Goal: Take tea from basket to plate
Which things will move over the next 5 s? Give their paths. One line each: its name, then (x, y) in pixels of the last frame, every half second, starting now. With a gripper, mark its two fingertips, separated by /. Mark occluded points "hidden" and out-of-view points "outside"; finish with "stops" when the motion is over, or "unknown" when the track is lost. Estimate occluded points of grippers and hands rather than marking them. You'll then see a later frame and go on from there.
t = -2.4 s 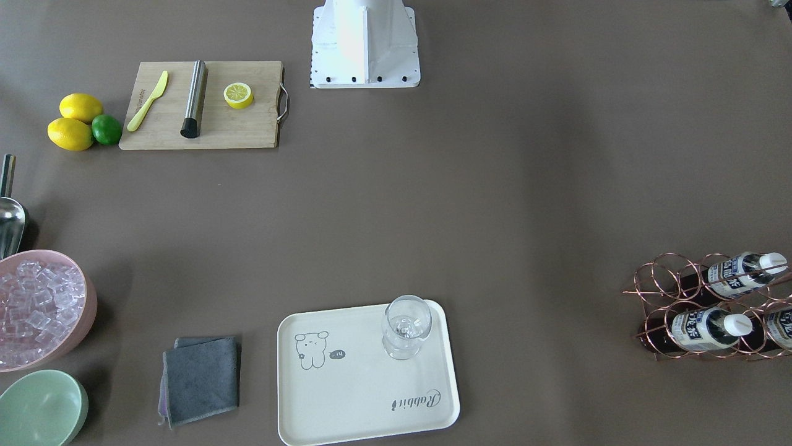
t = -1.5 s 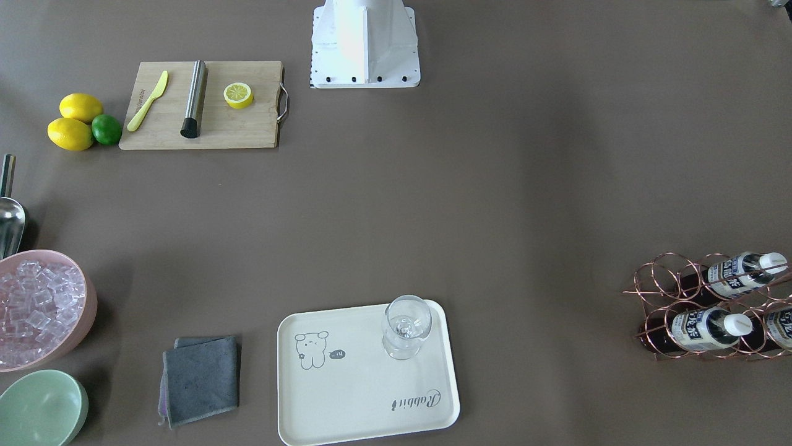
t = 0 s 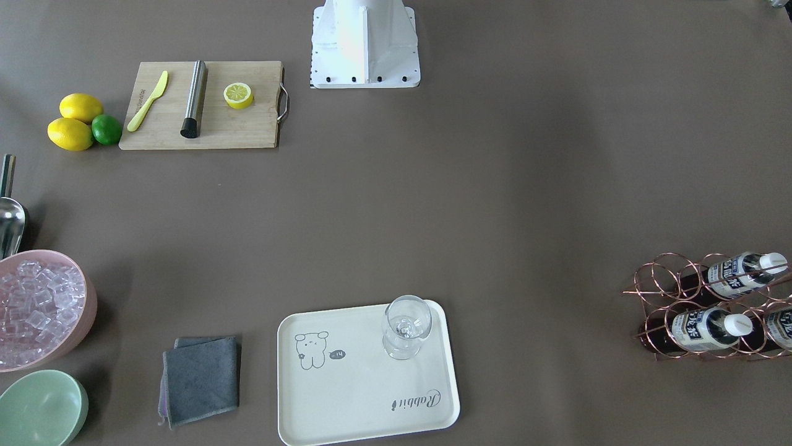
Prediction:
copper wire basket: (725, 306) (725, 306) (725, 306) (725, 306) (725, 306) (725, 306) (725, 305) (724, 304) (723, 302) (691, 269) (612, 192)
tea bottle with white cap: (694, 331) (694, 331) (694, 331) (694, 331) (694, 331) (694, 331) (694, 330) (694, 328) (694, 326) (660, 295) (576, 221)
tea bottle with white cap: (730, 278) (730, 278) (730, 278) (730, 278) (730, 278) (730, 278) (730, 277) (729, 276) (728, 274) (695, 241) (616, 162)
tea bottle with white cap: (783, 330) (783, 330) (783, 330) (783, 330) (783, 330) (783, 330) (783, 328) (782, 326) (782, 323) (750, 290) (671, 210)
robot's left gripper: outside outside outside outside outside outside outside outside outside outside (707, 115)/(712, 128)
robot's right gripper: outside outside (9, 205)/outside (116, 216)/(66, 245) (162, 217)/(116, 249) (168, 219)/(122, 251) (169, 214)/(124, 247) stops

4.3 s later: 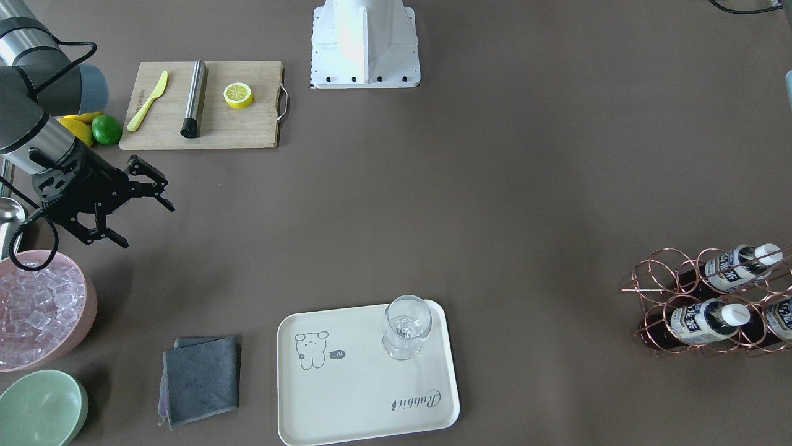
copper wire basket: (721, 300) (643, 222) (561, 169) (475, 152) (424, 142) (382, 134) (376, 138) stops
tea bottle with white cap: (693, 325) (609, 250) (522, 197) (433, 178) (379, 165) (335, 155) (330, 158) stops
tea bottle with white cap: (726, 273) (647, 193) (564, 139) (478, 126) (426, 119) (385, 113) (379, 118) stops
tea bottle with white cap: (781, 321) (702, 241) (618, 185) (527, 167) (472, 156) (427, 148) (421, 153) (419, 160) stops
robot's left gripper: outside (754, 150)/(758, 163) (616, 84)/(621, 96) (467, 65)/(470, 76) (398, 65)/(399, 75) (370, 67)/(370, 78) (373, 77)/(373, 87) (381, 87)/(381, 97) stops
robot's right gripper: (172, 211)/(129, 244) (172, 211)/(129, 244) (171, 210)/(128, 244) (164, 207)/(122, 241) (162, 205)/(119, 240) (155, 210)/(110, 245) (151, 218)/(104, 256) (188, 211)/(141, 252) (237, 180)/(198, 222) (263, 150)/(229, 194) (284, 136)/(254, 181)

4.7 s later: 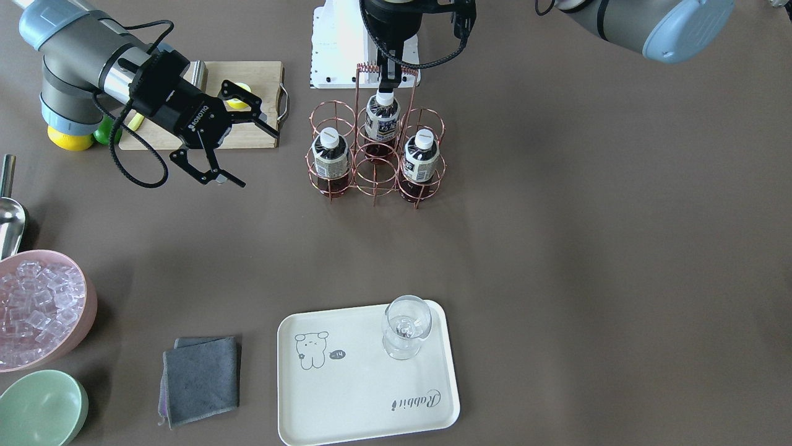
robot's right gripper: (273, 139)/(241, 185) (289, 127)/(262, 173) (314, 112)/(290, 157) (331, 108)/(308, 153) (340, 111)/(317, 154) (343, 116)/(321, 155) (343, 120)/(324, 155) (342, 123)/(324, 155) (342, 131)/(328, 154) (340, 136)/(331, 151) (336, 138)/(326, 153)

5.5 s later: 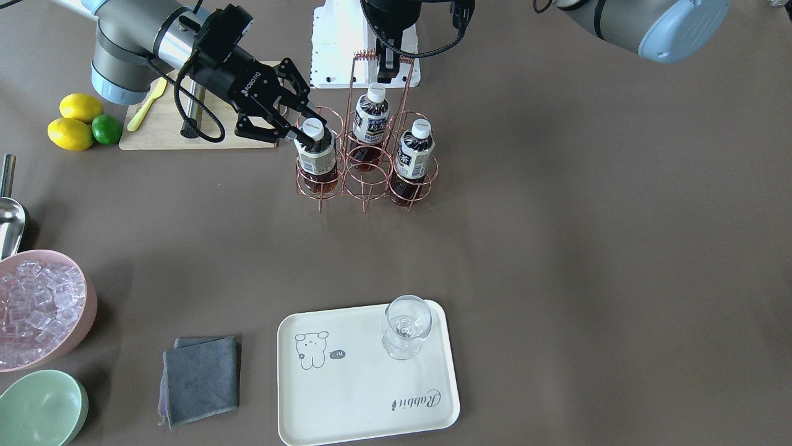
copper wire basket: (368, 145) (362, 147) (359, 148) (359, 148) (396, 151) (469, 158) (544, 176) (676, 219) (779, 254) (763, 256) (756, 279)
tea bottle with white cap: (317, 155) (294, 152) (273, 151) (254, 155) (243, 182) (238, 231) (246, 268) (273, 318) (298, 357) (311, 354) (316, 349)
tea bottle with white cap: (369, 125) (363, 127) (361, 127) (362, 125) (399, 126) (470, 130) (545, 150) (680, 203) (785, 243) (769, 234) (765, 253)
tea bottle with white cap: (412, 161) (411, 165) (410, 167) (408, 166) (445, 170) (522, 177) (551, 180) hidden hidden (791, 287) (789, 311)
robot's left gripper: (384, 76)/(384, 86) (386, 76)/(386, 86) (387, 75)/(387, 85) (390, 75)/(390, 85) (430, 71)/(430, 81) (563, 84)/(566, 95) (780, 83)/(784, 94) outside outside outside outside
robot's right gripper: (328, 128)/(317, 144) (305, 115)/(293, 132) (266, 99)/(251, 118) (237, 104)/(219, 123) (231, 142)/(211, 162) (229, 200)/(209, 220) (228, 274)/(205, 294) (257, 325)/(233, 345) (295, 335)/(273, 353) (309, 334)/(289, 351) (322, 325)/(303, 340)

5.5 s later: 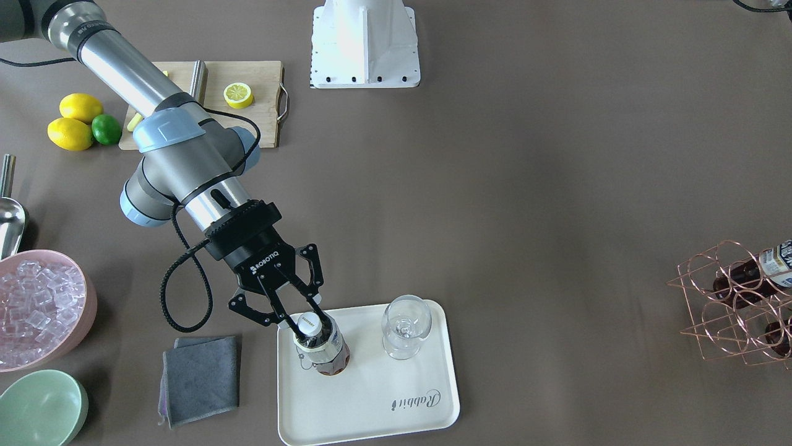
copper wire basket: (750, 304) (749, 314) (747, 325) (746, 332) stops
tea bottle with white cap: (761, 273) (759, 282) (756, 291) stops
tea bottle with white cap: (787, 336) (787, 344) (787, 353) stops
robot's left gripper: outside outside outside outside outside (693, 142)/(696, 195) (645, 130)/(640, 179) (627, 133)/(617, 179) (613, 138)/(604, 185) (613, 140)/(607, 187) (622, 141)/(616, 187)
robot's right gripper: (325, 320)/(306, 335) (326, 319)/(307, 333) (324, 318)/(306, 332) (324, 314)/(304, 330) (331, 303)/(297, 331) (328, 289)/(276, 332) (267, 278)/(215, 324) (182, 268)/(132, 304) (99, 273)/(44, 296) (27, 265)/outside outside

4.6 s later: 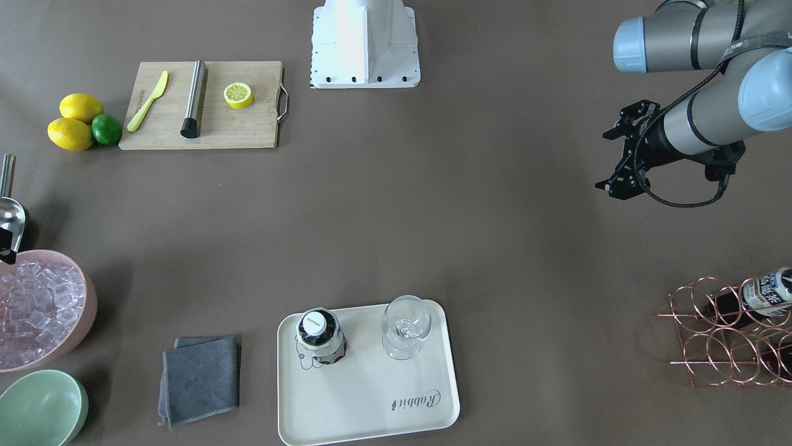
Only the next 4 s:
robot's left gripper: (614, 141)/(608, 187) (622, 140)/(617, 187) (625, 143)/(621, 190) (633, 148)/(632, 195) (644, 153)/(641, 197) (691, 143)/(664, 173) (788, 134)/(747, 150) outside outside
robot's right gripper: (19, 263)/outside outside outside outside outside outside outside outside outside

